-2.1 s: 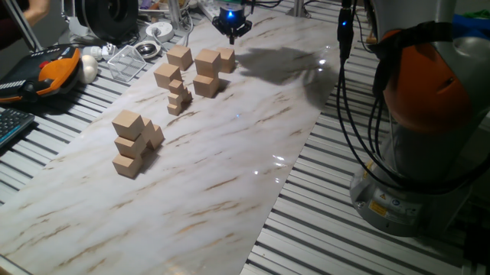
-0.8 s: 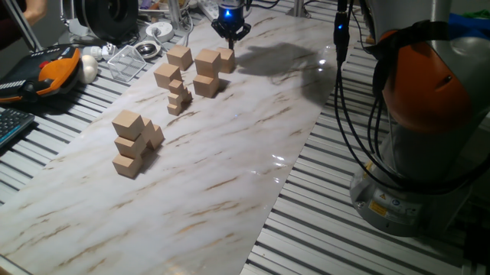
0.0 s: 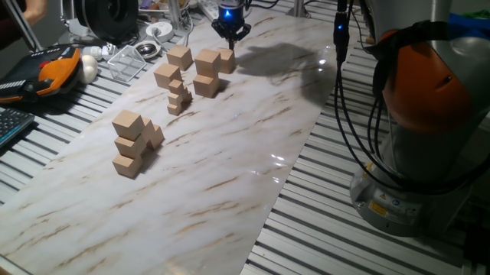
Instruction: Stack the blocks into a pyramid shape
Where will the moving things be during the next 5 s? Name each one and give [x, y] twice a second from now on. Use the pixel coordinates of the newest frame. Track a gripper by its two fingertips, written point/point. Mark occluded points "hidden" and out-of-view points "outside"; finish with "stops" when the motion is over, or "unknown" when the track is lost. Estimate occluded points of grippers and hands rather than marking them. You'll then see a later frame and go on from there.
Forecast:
gripper: [231, 48]/[231, 48] [231, 48]/[231, 48] [232, 48]/[232, 48] [232, 48]/[232, 48] [232, 49]/[232, 49] [232, 44]/[232, 44] [216, 37]/[216, 37] [206, 43]/[206, 43] stops

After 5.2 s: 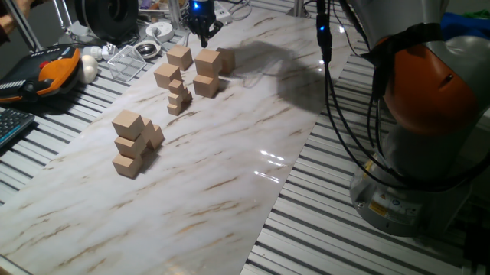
gripper: [204, 46]/[204, 46] [197, 43]/[203, 46] [185, 42]/[199, 47] [175, 39]/[197, 47] [172, 40]/[194, 48] [169, 41]/[192, 49] [171, 43]/[190, 50] [171, 43]/[190, 50] [168, 41]/[190, 49] [166, 42]/[188, 51] [165, 44]/[187, 52]

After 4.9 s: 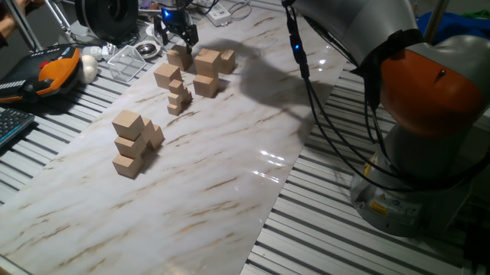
wooden cube: [179, 57] [179, 57] [179, 57] [180, 58] [181, 58] [182, 58] [182, 59] [183, 55] [184, 48] [186, 43] [187, 41]
gripper: [166, 44]/[187, 52] [166, 45]/[187, 53] [167, 47]/[188, 55] [168, 49]/[189, 57] [172, 52]/[189, 58] [174, 52]/[189, 57] [174, 53]/[189, 57] [174, 48]/[188, 53] [174, 40]/[189, 44] [178, 34]/[193, 39] [178, 34]/[194, 39]

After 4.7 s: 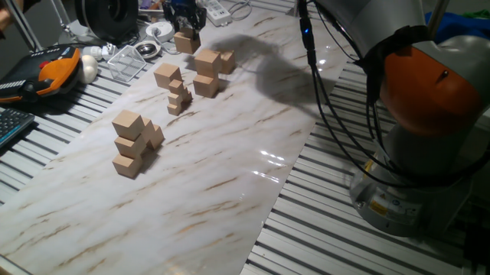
wooden cube: [187, 41] [187, 41] [187, 41] [189, 40] [195, 37] [202, 37] [207, 38] [212, 40] [214, 43] [215, 44] [216, 46]
gripper: [178, 34]/[194, 39] [178, 34]/[194, 39] [179, 33]/[194, 39] [178, 34]/[194, 39] [186, 30]/[202, 34] [193, 29]/[209, 33] [200, 32]/[216, 36] [203, 34]/[219, 38] [206, 36]/[222, 41] [207, 38]/[223, 43] [208, 41]/[224, 46]

